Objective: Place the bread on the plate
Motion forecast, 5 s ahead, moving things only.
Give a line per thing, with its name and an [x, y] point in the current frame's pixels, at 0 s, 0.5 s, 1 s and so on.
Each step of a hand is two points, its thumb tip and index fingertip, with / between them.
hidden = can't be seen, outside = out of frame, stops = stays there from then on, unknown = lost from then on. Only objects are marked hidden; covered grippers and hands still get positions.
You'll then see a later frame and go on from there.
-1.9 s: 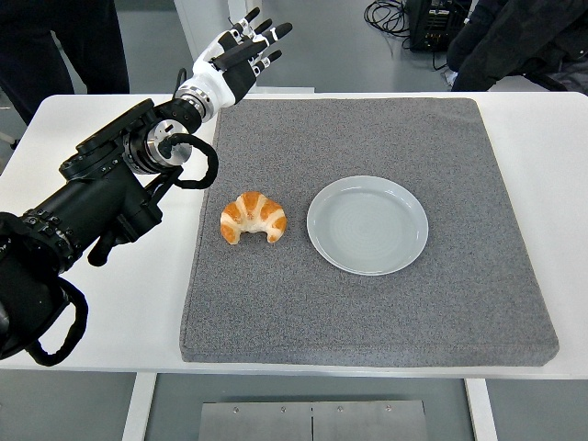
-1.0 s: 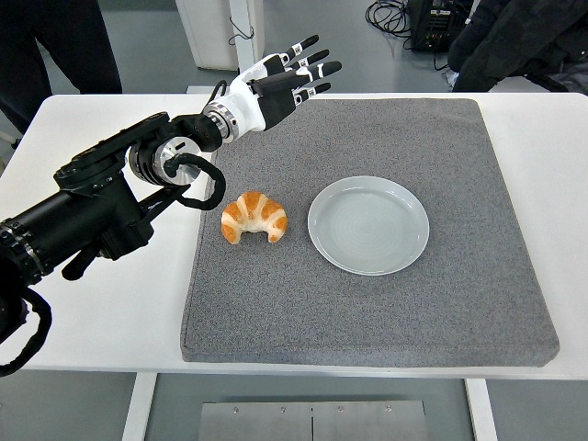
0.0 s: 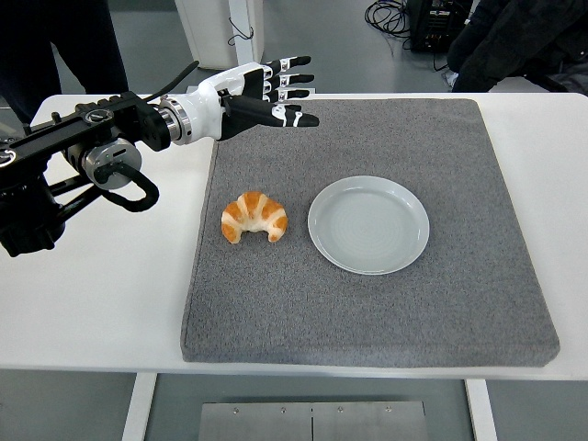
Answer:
croissant: [254, 217] [254, 217] [254, 217] [254, 217] [254, 217] [254, 217] [255, 216] [260, 215] [260, 170] [266, 96] [323, 64]
white and black robot hand: [318, 121]/[310, 60] [298, 171]/[313, 81] [248, 226]/[290, 145] [246, 238]/[290, 162] [256, 244]/[296, 171] [255, 240]/[294, 169] [257, 240]/[295, 174] [265, 235]/[294, 189] [267, 188]/[292, 156] [275, 119]/[303, 83] [330, 90]/[363, 52]

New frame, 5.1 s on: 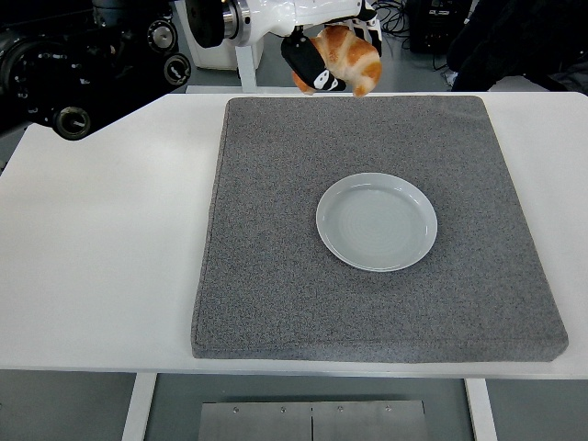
croissant: [338, 60] [386, 115] [386, 153] [365, 176] [361, 199] [356, 212] [353, 219] stops
white and black robot hand: [345, 86]/[379, 48] [388, 137]/[427, 104] [386, 172]/[424, 144] [365, 194]/[401, 168] [362, 216]/[397, 192] [356, 227]/[391, 203] [355, 234]/[387, 210] [351, 240]/[396, 202] [365, 241]/[428, 182] [398, 224]/[462, 150] [401, 173]/[442, 84]

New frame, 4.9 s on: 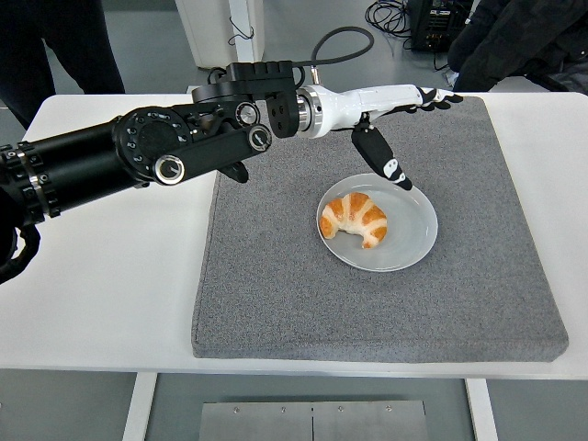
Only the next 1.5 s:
white and black robot hand: [410, 187]/[461, 98] [374, 133]/[385, 43] [320, 75]/[296, 23] [282, 42]/[252, 16]

